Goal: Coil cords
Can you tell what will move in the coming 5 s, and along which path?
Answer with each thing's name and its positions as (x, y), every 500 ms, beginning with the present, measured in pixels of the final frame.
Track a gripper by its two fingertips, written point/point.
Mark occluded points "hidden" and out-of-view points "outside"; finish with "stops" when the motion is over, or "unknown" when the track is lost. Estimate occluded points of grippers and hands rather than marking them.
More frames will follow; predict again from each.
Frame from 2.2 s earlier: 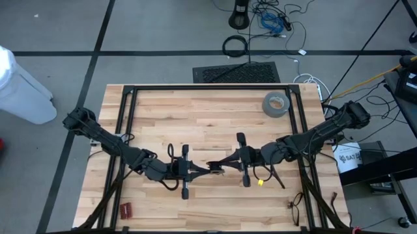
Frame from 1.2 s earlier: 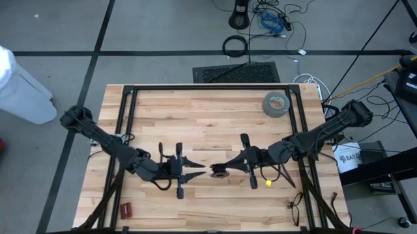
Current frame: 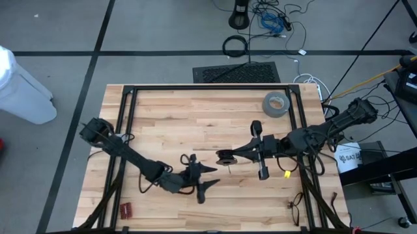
black spool of wire: (226, 157) (227, 156) (227, 156) (227, 156) (227, 156) (227, 157) (226, 161) (225, 165) (220, 159) (213, 149) (211, 146)
robot's left gripper: (216, 169)/(219, 179) (224, 178)/(225, 189) (224, 167)/(227, 177) (229, 170)/(231, 181) (230, 173)/(230, 178) (224, 170)/(224, 170) (197, 161)/(197, 161) (184, 157)/(184, 157) (182, 155)/(182, 155) (186, 145)/(186, 145) (188, 142)/(188, 142)
robot's right gripper: (232, 152)/(232, 152) (234, 151)/(234, 151) (234, 151)/(234, 151) (233, 151)/(233, 151) (234, 151)/(234, 151) (233, 152)/(233, 152) (234, 157)/(234, 157) (231, 162)/(231, 162) (226, 158)/(226, 158) (219, 146)/(219, 146) (218, 145)/(218, 145)

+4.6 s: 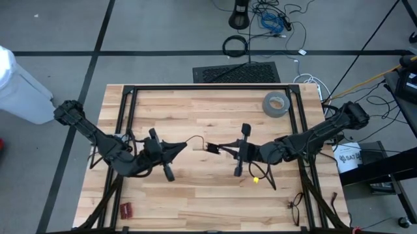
black spool of wire: (212, 148) (211, 146) (208, 142) (208, 141) (210, 142) (212, 144) (216, 151) (219, 157) stops
robot's left gripper: (187, 144)/(187, 144) (190, 145)/(190, 145) (210, 154)/(210, 154) (216, 163)/(216, 163) (221, 165)/(221, 165) (218, 165)/(218, 165) (213, 159)/(214, 161) (211, 165)/(213, 170) (217, 170)/(218, 175) (226, 169)/(227, 174) (236, 169)/(236, 175)
robot's right gripper: (219, 146)/(219, 146) (218, 144)/(218, 144) (215, 140)/(215, 140) (215, 139)/(215, 139) (215, 139)/(215, 139) (219, 141)/(219, 141) (223, 148)/(223, 148) (226, 154)/(226, 154) stops

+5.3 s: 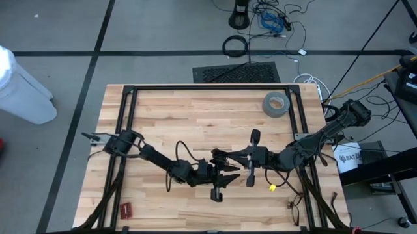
black spool of wire: (220, 156) (219, 154) (223, 158) (230, 166) (233, 170) (231, 169) (229, 168) (229, 168) (224, 163) stops
robot's left gripper: (239, 169)/(239, 175) (239, 167)/(239, 172) (238, 168)/(238, 173) (223, 169)/(223, 175) (216, 170)/(217, 177) (220, 170)/(221, 181) (221, 170)/(222, 176) (221, 172)/(221, 172) (216, 168)/(216, 168) (215, 166)/(215, 166) (215, 163)/(215, 163)
robot's right gripper: (226, 154)/(226, 154) (226, 154)/(226, 154) (228, 151)/(228, 151) (240, 164)/(240, 164) (240, 167)/(240, 167) (237, 166)/(237, 166) (235, 164)/(235, 164) (235, 166)/(235, 164) (240, 167)/(240, 163) (237, 161)/(237, 157) (233, 156)/(233, 152)

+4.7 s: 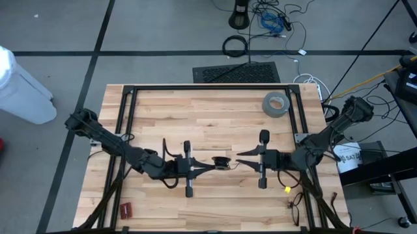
black spool of wire: (222, 163) (223, 158) (223, 158) (223, 158) (223, 160) (223, 160) (221, 160) (223, 158) (228, 153) stops
robot's left gripper: (215, 167)/(215, 167) (216, 163)/(216, 163) (217, 162)/(217, 162) (217, 161)/(217, 161) (217, 162)/(217, 162) (218, 162)/(218, 162) (218, 157)/(218, 162) (210, 154)/(211, 160) (214, 167)/(215, 173) (227, 164)/(230, 169) (237, 159)/(240, 165)
robot's right gripper: (236, 159)/(237, 155) (233, 152)/(233, 148) (231, 155)/(230, 151) (231, 159)/(230, 150) (229, 159)/(228, 153) (227, 157)/(227, 157) (226, 157)/(226, 157) (228, 156)/(228, 156) (236, 149)/(236, 149) stops

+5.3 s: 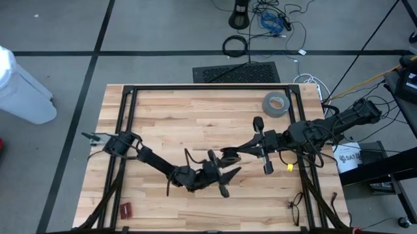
robot's left gripper: (237, 160)/(240, 168) (241, 163)/(241, 166) (239, 162)/(241, 168) (232, 159)/(236, 165) (239, 157)/(242, 164) (237, 155)/(240, 161) (238, 157)/(238, 157) (226, 161)/(226, 161) (207, 158)/(207, 158) (199, 154)/(199, 154) (199, 152)/(199, 152)

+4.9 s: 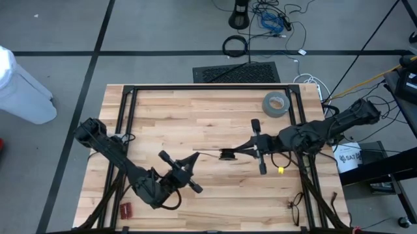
black spool of wire: (227, 155) (220, 148) (216, 135) (214, 129) stops
robot's left gripper: (198, 152)/(198, 152) (207, 149)/(207, 149) (212, 138)/(212, 138) (217, 134)/(217, 134) (219, 138)/(219, 138) (219, 138)/(219, 138) (222, 138)/(222, 138) (221, 136)/(221, 137) (221, 139)/(223, 141) (217, 160)/(219, 163) (206, 156)/(208, 158)
robot's right gripper: (234, 152)/(234, 152) (226, 148)/(226, 148) (222, 133)/(222, 133) (221, 128)/(221, 128) (222, 126)/(222, 126) stops

